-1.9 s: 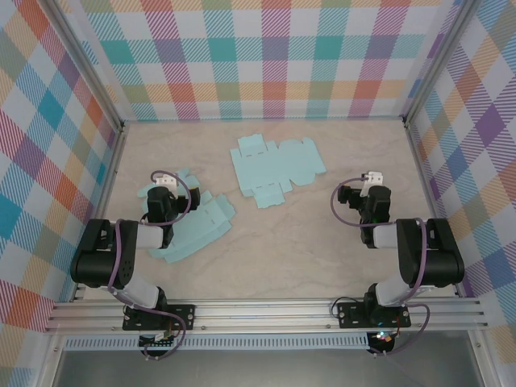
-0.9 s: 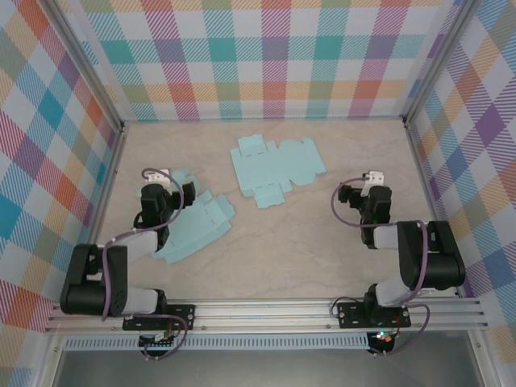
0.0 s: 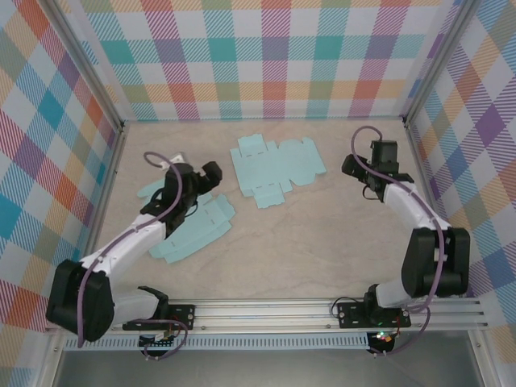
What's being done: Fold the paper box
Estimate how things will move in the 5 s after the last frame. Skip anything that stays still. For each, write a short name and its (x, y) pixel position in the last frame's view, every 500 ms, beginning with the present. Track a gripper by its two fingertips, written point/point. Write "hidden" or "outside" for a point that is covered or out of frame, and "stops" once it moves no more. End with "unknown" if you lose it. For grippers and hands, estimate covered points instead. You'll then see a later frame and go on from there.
light blue paper box: (274, 168) (274, 168) (274, 168) (274, 168) (275, 167) (277, 164) (279, 158) (280, 151) (279, 152) (271, 171) (263, 191)
robot's left gripper: (190, 180)/(214, 167) (237, 191)/(255, 182) (242, 201)/(259, 191) (242, 201)/(258, 190) (242, 198)/(250, 192) (246, 185)/(246, 185) (243, 180)/(243, 180) (250, 165)/(250, 165) (248, 148)/(248, 148) (242, 155)/(243, 155) (238, 157)/(238, 157)
robot's right gripper: (349, 164)/(370, 172) (329, 161)/(344, 167) (325, 167)/(339, 171) (323, 174)/(337, 178) (324, 175)/(337, 179) (324, 176)/(337, 180) (329, 194)/(343, 199) (325, 190)/(343, 196) (321, 176)/(340, 177) (324, 174)/(340, 167) (323, 179)/(337, 169)

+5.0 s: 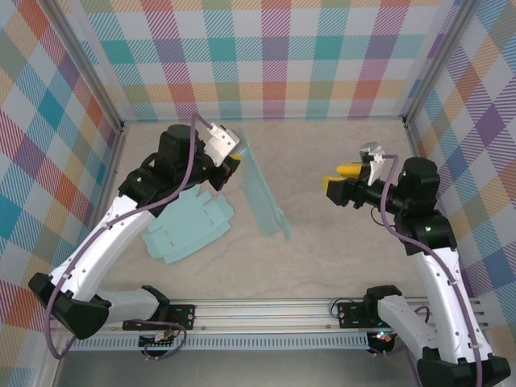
light blue paper box: (262, 192) (270, 198) (272, 198) (272, 200) (271, 202) stops
robot's left gripper: (239, 157)/(239, 157) (245, 160)/(245, 160) (244, 159)/(244, 159) (238, 152)/(248, 164) (248, 145)/(252, 161) (260, 149)/(261, 165) (259, 156)/(259, 164) (258, 159)/(258, 164) (255, 155)/(255, 168) (257, 151)/(258, 165) (257, 154)/(257, 159)
robot's right gripper: (323, 179)/(337, 169) (300, 190)/(312, 181) (296, 181)/(304, 176) (297, 182)/(297, 182) stops

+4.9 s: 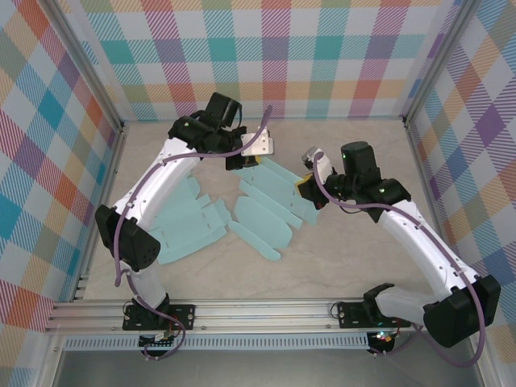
light blue paper box: (271, 206) (281, 202) (289, 206) (296, 207) (303, 206) (301, 213) (300, 217) (299, 219) (299, 217) (306, 212) (307, 210)
robot's left gripper: (257, 154)/(257, 159) (260, 163)/(260, 163) (270, 172)/(270, 172) (275, 182)/(275, 182) (279, 183)/(279, 183) (280, 188)/(280, 188) (279, 192)/(279, 192) (279, 190)/(279, 191) (280, 188)/(280, 188) stops
robot's right gripper: (295, 186)/(296, 186) (299, 183)/(312, 175) (340, 173)/(362, 179) (343, 180)/(360, 192) (340, 181)/(352, 190) (332, 168)/(344, 175) (326, 171)/(337, 177) (315, 179)/(324, 184) (312, 180)/(318, 185) (317, 176)/(323, 182) (337, 197)/(345, 203)

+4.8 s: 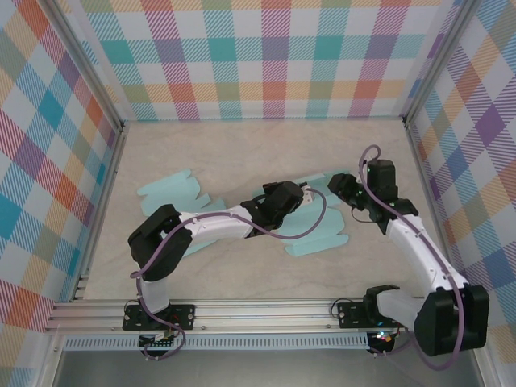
robot's right gripper: (331, 182)/(338, 188) (335, 202)/(346, 210) (330, 202)/(341, 209) (329, 194)/(336, 198) (320, 200)/(324, 203) (313, 200)/(317, 203) (338, 193)/(347, 200) (361, 182)/(370, 191) (347, 181)/(353, 189) (351, 179)/(356, 186) (355, 168)/(359, 175)

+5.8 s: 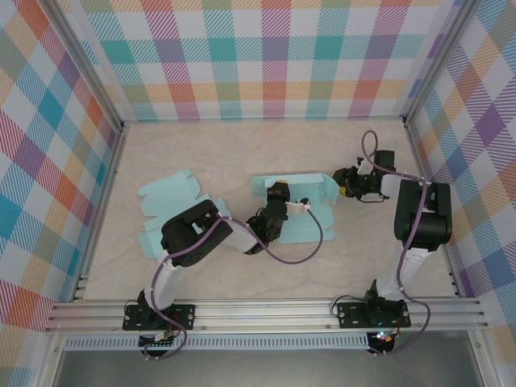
robot's left gripper: (282, 181)/(282, 181) (282, 181)/(282, 181) (281, 181)/(281, 181) (282, 181)/(282, 181) (283, 182)/(283, 182) (283, 182)/(283, 182) (284, 182)/(284, 182) (275, 170)/(278, 174) (217, 155)/(247, 160) (202, 172)/(231, 165) (233, 177)/(257, 170)
robot's right gripper: (330, 179)/(333, 185) (328, 188)/(333, 193) (323, 192)/(330, 196) (320, 194)/(328, 197) (318, 191)/(327, 194) (317, 187)/(326, 189) (320, 187)/(323, 187) (322, 187)/(323, 187) (324, 183)/(325, 183) (328, 185)/(330, 185) (335, 190)/(337, 190)

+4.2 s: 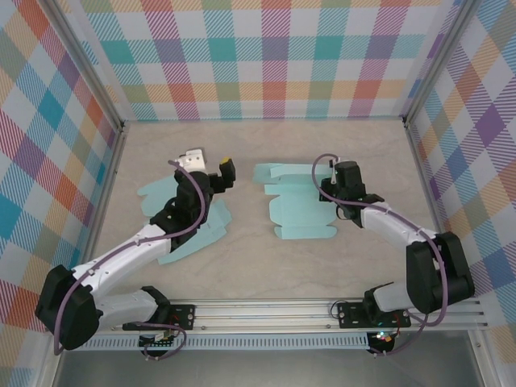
light blue paper box: (300, 198) (305, 204) (311, 210) stops
robot's left gripper: (194, 164)/(225, 160) (220, 175)/(246, 169) (240, 176)/(264, 173) (252, 180)/(276, 180) (264, 188)/(289, 189) (267, 185)/(293, 186) (253, 205)/(274, 203) (268, 209)/(286, 207) (287, 201)/(296, 201) (293, 200)/(301, 201) (283, 206)/(295, 208)
robot's right gripper: (325, 184)/(327, 184) (332, 189)/(333, 189) (337, 193)/(339, 193) stops

